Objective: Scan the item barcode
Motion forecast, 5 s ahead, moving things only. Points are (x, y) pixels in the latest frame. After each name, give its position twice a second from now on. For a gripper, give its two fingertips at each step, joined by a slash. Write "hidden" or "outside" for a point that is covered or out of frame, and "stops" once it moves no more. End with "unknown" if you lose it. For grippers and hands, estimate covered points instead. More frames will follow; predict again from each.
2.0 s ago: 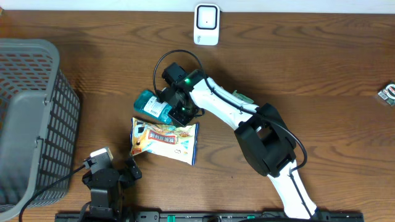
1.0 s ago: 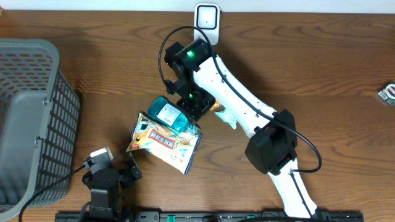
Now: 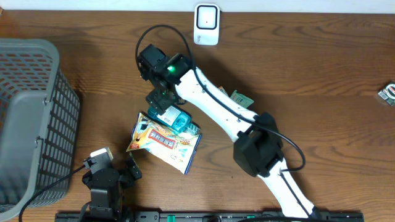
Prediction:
teal mouthwash bottle: (172, 117) (168, 120) hidden hidden hidden (181, 110) (182, 109) (192, 111) (195, 114) hidden hidden
robot's right gripper: (159, 107)/(176, 93) (163, 129)/(179, 107) (172, 116)/(176, 110) (174, 108)/(180, 105) (183, 99)/(190, 99) (181, 102)/(188, 105) (181, 101)/(192, 107) (189, 98)/(192, 98) (192, 113)/(194, 110) (188, 119)/(191, 112) (179, 118)/(189, 91)

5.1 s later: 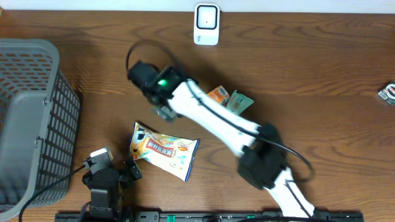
robot's right gripper: (172, 108)/(190, 84) (175, 99)/(200, 83) (185, 109)/(199, 93) (192, 106)/(199, 99) (181, 116)/(188, 108) (189, 108)/(198, 100) (185, 112)/(198, 100) (188, 108)/(202, 96) (185, 114)/(195, 104) (188, 113)/(191, 110) (190, 105)/(193, 102)

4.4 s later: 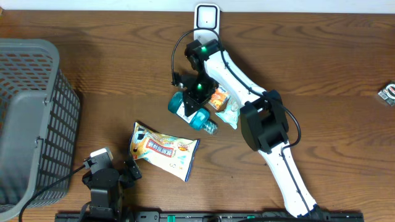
teal mouthwash bottle: (191, 113) (194, 115) (196, 116) (202, 107) (209, 123) (219, 148) (216, 128) (206, 65) (209, 33) (210, 17) (241, 16)
robot's right gripper: (189, 113)/(192, 111) (191, 105)/(194, 101) (192, 116)/(196, 113) (201, 108)/(204, 106) (206, 123)/(208, 121) (220, 153)/(221, 151) (214, 127)/(216, 123) (203, 64)/(207, 59) (207, 37)/(210, 32) (207, 12)/(208, 7) (221, 23)/(222, 18)

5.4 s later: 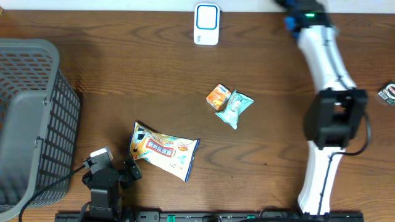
teal mouthwash bottle: (300, 22) hidden hidden hidden hidden (388, 75) stops
small orange pack: (218, 97) (218, 97) (218, 97) (218, 97) (218, 97) (218, 97) hidden hidden (208, 108) (209, 100) (212, 112)
small dark green box: (388, 94) hidden hidden hidden hidden (394, 100) stops
robot's right gripper: (314, 16)/(319, 12) (377, 54)/(384, 51) (377, 62)/(384, 61) (363, 60)/outside (267, 41)/(298, 38) (200, 103)/(220, 88) (205, 102)/(219, 89) (215, 102)/(217, 99) (206, 110)/(206, 110) (212, 98)/(212, 98) (219, 110)/(219, 110)

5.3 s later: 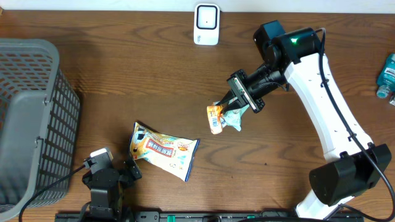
small orange pack: (215, 119) (215, 124) (210, 131) (203, 133) (204, 133) (206, 136) (208, 138) (208, 138) (210, 143) (215, 152) (211, 153)
robot's right gripper: (216, 109)/(216, 109) (217, 106)/(218, 108) (220, 95)/(222, 98) (191, 84)/(210, 96) (184, 115)/(197, 121) (188, 120)/(201, 126) (191, 119)/(207, 125) (199, 129)/(211, 134) (205, 133)/(205, 133) (213, 146)/(213, 146) (206, 144)/(206, 144)

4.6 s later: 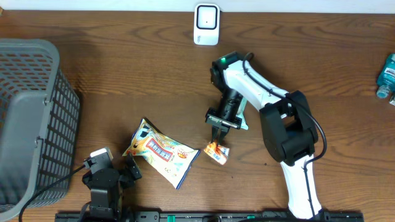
small orange pack: (217, 152) (209, 153) (217, 172) (193, 92) (196, 36) (197, 10) hidden hidden (357, 71) stops
robot's right gripper: (213, 145)/(213, 145) (206, 146)/(206, 146) (214, 165)/(214, 165) (188, 85)/(188, 85) (194, 29)/(194, 29) (197, 6)/(197, 6) (211, 17)/(211, 17) (336, 21)/(336, 21) (354, 54)/(376, 64) (326, 29)/(353, 44) (238, 84)/(252, 85)

